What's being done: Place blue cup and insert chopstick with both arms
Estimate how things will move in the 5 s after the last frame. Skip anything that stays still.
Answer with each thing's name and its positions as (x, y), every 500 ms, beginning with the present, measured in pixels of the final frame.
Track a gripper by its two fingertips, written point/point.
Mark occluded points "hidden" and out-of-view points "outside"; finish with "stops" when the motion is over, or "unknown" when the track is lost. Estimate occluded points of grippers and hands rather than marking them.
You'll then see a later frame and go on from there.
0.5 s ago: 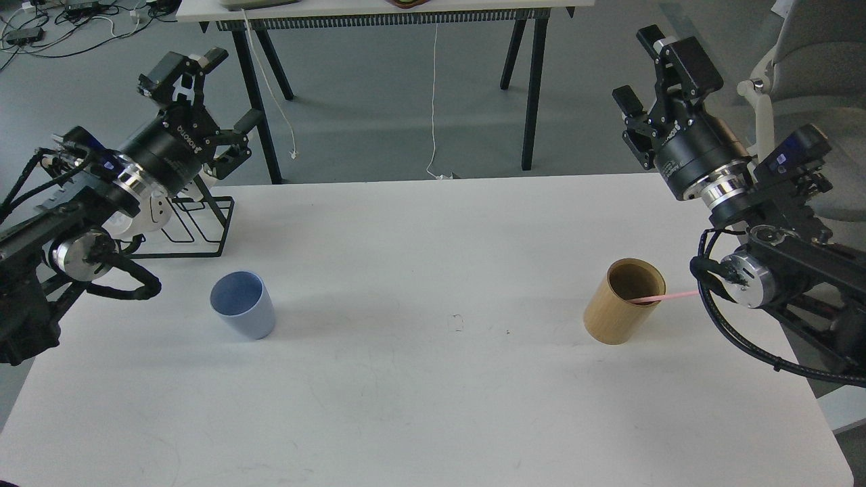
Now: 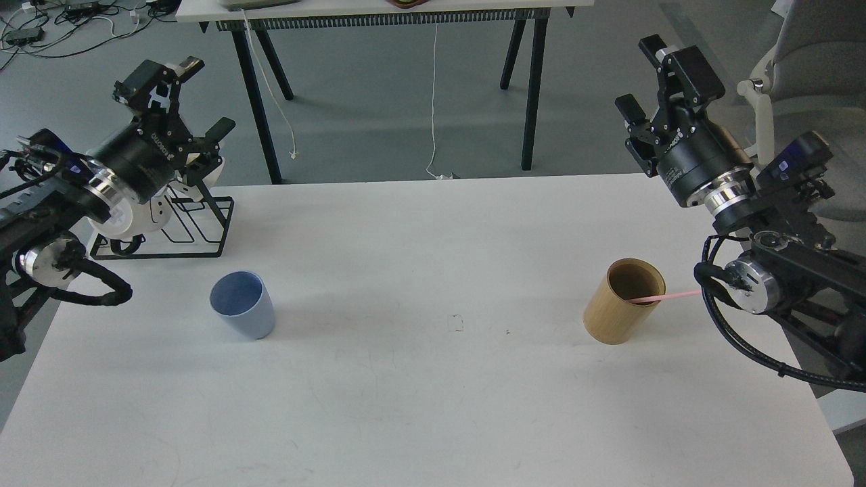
blue cup: (242, 304) (242, 304) (242, 304) (241, 305) (257, 294) (362, 260) (457, 300) (463, 311) stops
robot's left gripper: (210, 75)/(235, 129) (283, 223)/(252, 225) (233, 265)/(192, 251) (223, 280)/(195, 271) (215, 283)/(215, 283) (354, 225)/(354, 225) (447, 275)/(446, 275) (455, 294)/(441, 277) (475, 221)/(440, 218) (357, 58)/(372, 111) (322, 70)/(340, 122)
robot's right gripper: (647, 44)/(623, 97) (666, 46)/(642, 99) (675, 56)/(650, 108) (683, 58)/(658, 110) (696, 55)/(671, 107) (754, 40)/(720, 94) (827, 26)/(776, 82) (827, 27)/(776, 83) (802, 23)/(771, 79) (761, 194)/(794, 195) (707, 309)/(736, 306)

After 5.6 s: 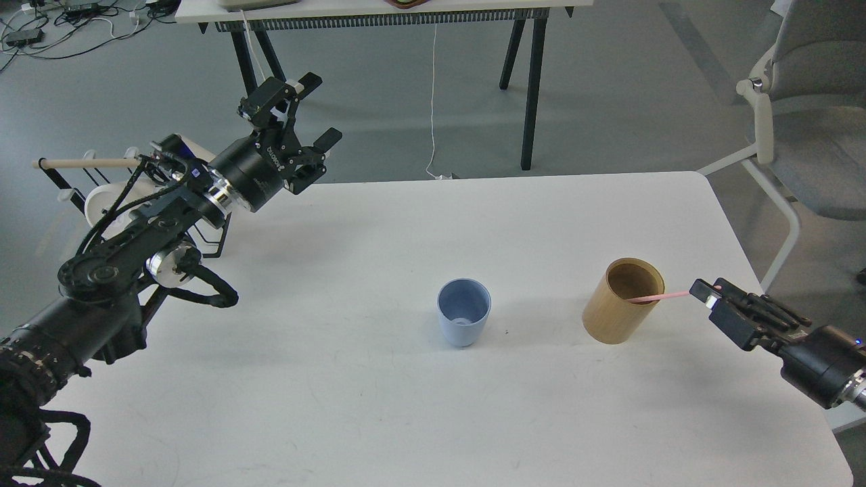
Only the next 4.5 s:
pink chopstick: (664, 295) (668, 283) (682, 237) (657, 216) (592, 237) (558, 259) (540, 264) (506, 295) (478, 318) (470, 322)
robot's left gripper: (323, 87)/(339, 137) (323, 93)/(339, 143) (324, 94)/(340, 143) (324, 94)/(340, 144) (326, 98)/(342, 147) (326, 102)/(342, 151) (325, 104)/(341, 153) (324, 109)/(339, 157) (320, 105)/(337, 153) (258, 88)/(283, 138)
robot's right gripper: (697, 286)/(710, 285) (698, 283)/(698, 283) (737, 226)/(737, 226) (746, 144)/(746, 144) (621, 191)/(621, 191) (607, 242)/(607, 242) (588, 241)/(588, 241) (552, 269)/(569, 253) (557, 155)/(578, 156) (647, 19)/(616, 77)

